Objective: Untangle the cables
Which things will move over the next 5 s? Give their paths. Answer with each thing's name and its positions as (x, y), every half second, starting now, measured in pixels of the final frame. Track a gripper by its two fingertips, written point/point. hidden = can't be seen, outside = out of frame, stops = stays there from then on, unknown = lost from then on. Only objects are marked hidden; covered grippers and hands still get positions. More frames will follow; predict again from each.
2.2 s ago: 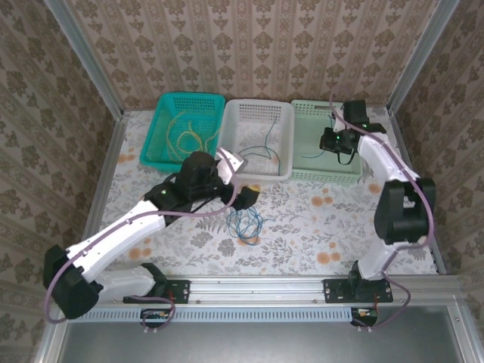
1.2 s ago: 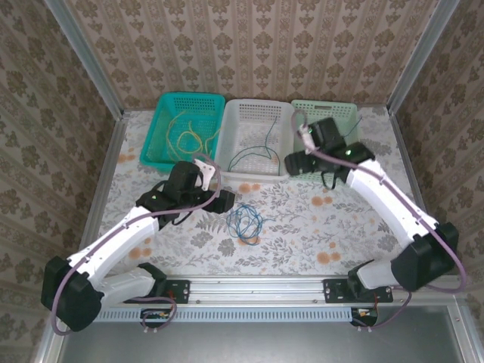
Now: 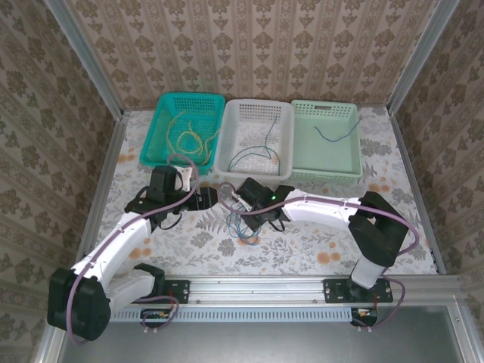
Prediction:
blue cable: (245, 224) (247, 215) (258, 207) (253, 207) (235, 201) (240, 195) (240, 195) (242, 195) (244, 194) (246, 193) (248, 192)
blue cable: (247, 224) (246, 221) (261, 215) (252, 217) (228, 213) (237, 208) (237, 209) (240, 209) (242, 210) stops
blue cable: (244, 223) (245, 218) (256, 212) (249, 211) (230, 206) (235, 201) (235, 201) (237, 202) (239, 203) stops
robot's left gripper: (200, 197)/(216, 195) (215, 198)/(227, 200) (232, 185)/(245, 192) (250, 185)/(250, 185) (239, 171)/(239, 171) (240, 165)/(240, 165) (242, 162)/(243, 163) (245, 163)/(245, 164) (247, 164)/(247, 164) (236, 162)/(249, 164) (226, 177)/(238, 172)
robot's right gripper: (251, 216)/(251, 216) (258, 192)/(258, 192) (262, 184)/(262, 184) (258, 181)/(258, 181) (273, 184)/(278, 181) (245, 209)/(261, 200) (233, 195)/(251, 185) (237, 183)/(249, 177) (240, 178)/(240, 177) (244, 173)/(244, 173) (247, 171)/(247, 171)

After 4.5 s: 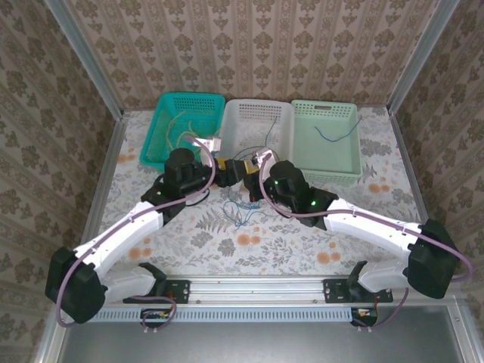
blue cable: (247, 193) (248, 192) (249, 192) (251, 192) (254, 192) (257, 194) (259, 194) (261, 191) (262, 188) stops
blue cable: (244, 209) (246, 209) (247, 209) (250, 209) (255, 209) (258, 210) (259, 210) (261, 209) (264, 206) stops
blue cable: (241, 203) (242, 204) (242, 205) (245, 205) (250, 204) (254, 206) (255, 206) (256, 205) stops
robot's left gripper: (235, 162)/(248, 164) (226, 178)/(238, 172) (229, 177)/(233, 166) (244, 186)/(243, 169) (252, 181)/(250, 167) (256, 167)/(256, 167) (257, 175)/(255, 164) (255, 182)/(252, 167) (260, 188)/(258, 173) (261, 183)/(257, 168) (233, 175)/(243, 166)
robot's right gripper: (244, 173)/(245, 173) (247, 171)/(247, 171) (249, 170)/(249, 170) (251, 169)/(251, 169) (251, 169)/(251, 169) (256, 172)/(256, 172) (262, 171)/(262, 171) (262, 167)/(262, 167) (260, 163)/(260, 162) (262, 166)/(262, 166) (266, 165)/(266, 165)

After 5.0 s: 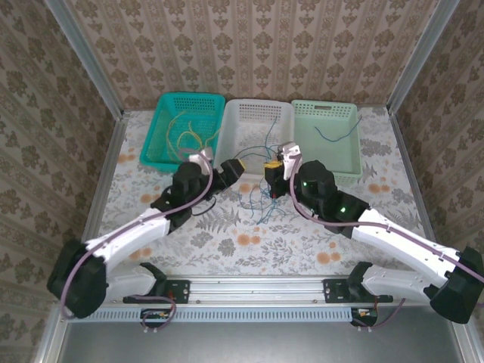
blue cable: (265, 189) (264, 188) (263, 187) (261, 187) (271, 181) (304, 162) (348, 148) (392, 135) (383, 135) (338, 141) (314, 143)
blue cable: (267, 207) (266, 207) (264, 207) (261, 208) (268, 200) (269, 192) (279, 199) (276, 208) (273, 214) (271, 216) (270, 217)
blue cable: (258, 203) (258, 203) (257, 203) (255, 204) (249, 199) (236, 190) (235, 201) (231, 209) (230, 211) stops
robot's left gripper: (233, 174)/(243, 165) (237, 192)/(253, 202) (239, 185)/(255, 195) (251, 180)/(262, 188) (239, 183)/(239, 183) (202, 183)/(202, 183) (200, 187)/(200, 187) (179, 188)/(179, 188) (197, 197)/(210, 200) (200, 177)/(225, 187) (238, 162)/(257, 178)
robot's right gripper: (266, 165)/(266, 165) (263, 161)/(263, 161) (260, 165)/(260, 164) (256, 165)/(256, 165) (284, 153)/(284, 153) (349, 143)/(349, 143) (384, 130)/(385, 130) (422, 123)/(422, 123) (359, 129)/(359, 130) (324, 133)/(324, 133) (313, 126)/(313, 126)

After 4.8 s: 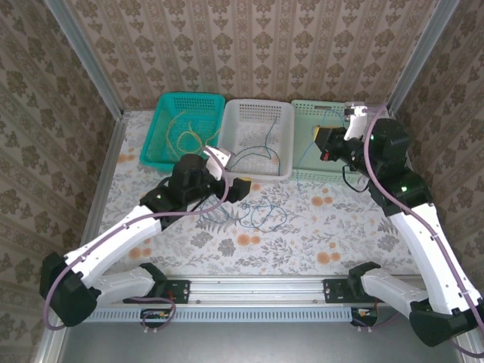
blue cable: (312, 144) (316, 142) (321, 139) (326, 136) (324, 111) (319, 142) (315, 143) stops
blue cable: (270, 217) (270, 217) (270, 217) (270, 217) (270, 217) (270, 217) (270, 217) (270, 217) (270, 217) (272, 215) (276, 202)
robot's left gripper: (229, 167)/(249, 181) (265, 147)/(279, 165) (282, 140)/(294, 158) (239, 152)/(256, 169) (212, 161)/(232, 173) (196, 172)/(216, 178) (193, 184)/(212, 185) stops
robot's right gripper: (316, 129)/(317, 129) (309, 121)/(310, 121) (316, 115)/(316, 115) (329, 89)/(330, 89) (336, 64)/(337, 64) (314, 113)/(325, 114) (314, 118)/(341, 121) (285, 186)/(306, 181) (279, 219)/(295, 214) (281, 214)/(289, 211) (286, 205)/(286, 205)

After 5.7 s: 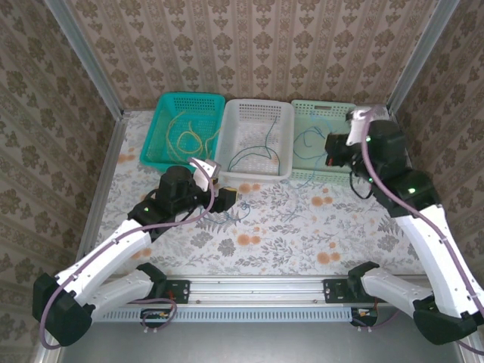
blue cable: (313, 163) (332, 124) (337, 108) (333, 108) (315, 140) stops
blue cable: (225, 212) (225, 211) (225, 211) (225, 211) (225, 211) (225, 211) (225, 211) (225, 211) (222, 203) (249, 158) (268, 142)
robot's left gripper: (218, 180)/(235, 191) (214, 178)/(233, 189) (208, 180)/(227, 189) (205, 181)/(225, 190) (202, 182)/(222, 190) (192, 180)/(216, 185) (175, 187)/(200, 184) (166, 201)/(188, 191) (164, 201)/(184, 189) (164, 200)/(185, 189) (169, 196)/(189, 187)
robot's right gripper: (328, 137)/(328, 137) (357, 90)/(357, 90) (364, 82)/(365, 82) (346, 91)/(346, 91) (327, 121)/(347, 127) (314, 120)/(342, 124) (250, 183)/(269, 173) (214, 213)/(226, 202) (219, 203)/(219, 203) (248, 133)/(248, 133) (318, 89)/(318, 89)

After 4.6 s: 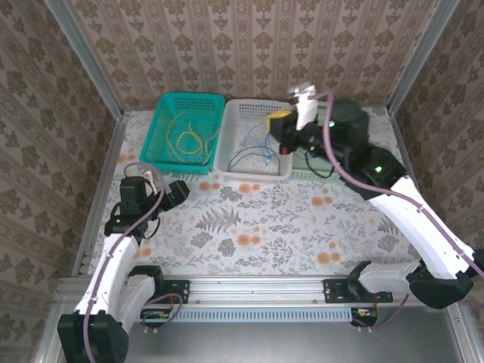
blue cable: (259, 142) (271, 142) (283, 141) (285, 154) (283, 157) (277, 163) (281, 159) (307, 141) (320, 138) (315, 136) (318, 141)
robot's left gripper: (164, 198)/(185, 187) (171, 196)/(192, 187) (216, 136)/(232, 142) (259, 127)/(268, 138) (278, 132)/(282, 140) (269, 132)/(270, 132) (276, 132)/(276, 132) (317, 111)/(317, 111) (326, 126)/(326, 127) (307, 104)/(310, 107) (307, 115)/(314, 122)
robot's right gripper: (268, 118)/(268, 117) (326, 92)/(326, 92) (305, 112)/(305, 112) (296, 128)/(296, 128) (290, 131)/(290, 131) (289, 158)/(289, 158) (298, 153)/(298, 153) (349, 122)/(349, 122) (348, 148)/(350, 148) (351, 144)/(353, 144) (340, 160)/(346, 160)

